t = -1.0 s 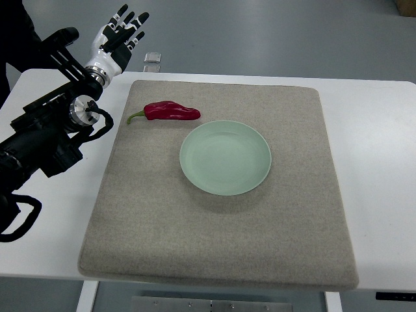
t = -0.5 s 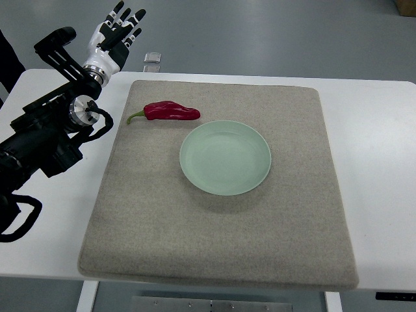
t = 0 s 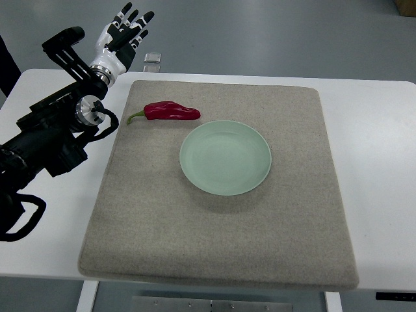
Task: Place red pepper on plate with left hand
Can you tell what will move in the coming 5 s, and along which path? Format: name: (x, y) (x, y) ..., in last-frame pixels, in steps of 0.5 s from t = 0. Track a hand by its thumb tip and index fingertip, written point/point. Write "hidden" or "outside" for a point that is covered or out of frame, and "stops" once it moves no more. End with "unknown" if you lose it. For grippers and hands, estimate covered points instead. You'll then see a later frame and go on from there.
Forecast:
red pepper: (168, 112) (168, 112) (168, 112) (168, 112) (168, 112) (167, 112) (167, 112) (166, 117) (173, 114) (203, 119) (230, 138)
left robot hand: (152, 14)/(130, 4) (180, 28)/(158, 1) (177, 66)/(172, 33) (175, 104)/(186, 65) (173, 121)/(191, 83) (172, 125)/(190, 93) (171, 129)/(189, 103) (171, 124)/(183, 112) (178, 120)/(189, 109) (206, 127)/(219, 115) (233, 147)/(248, 136)

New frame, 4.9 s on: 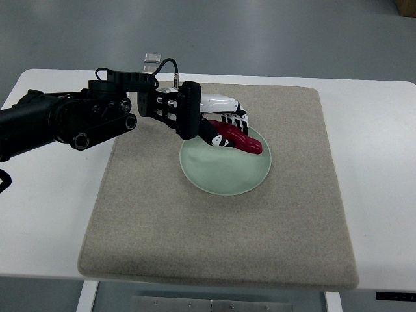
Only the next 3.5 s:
red pepper: (229, 136) (233, 145) (232, 154) stops
left robot hand: (232, 144)/(247, 133) (236, 154)/(251, 144) (226, 155)/(254, 131) (195, 100)/(210, 61) (169, 39)/(153, 8) (161, 16)/(137, 0) (159, 6)/(137, 0) (159, 8)/(137, 0)

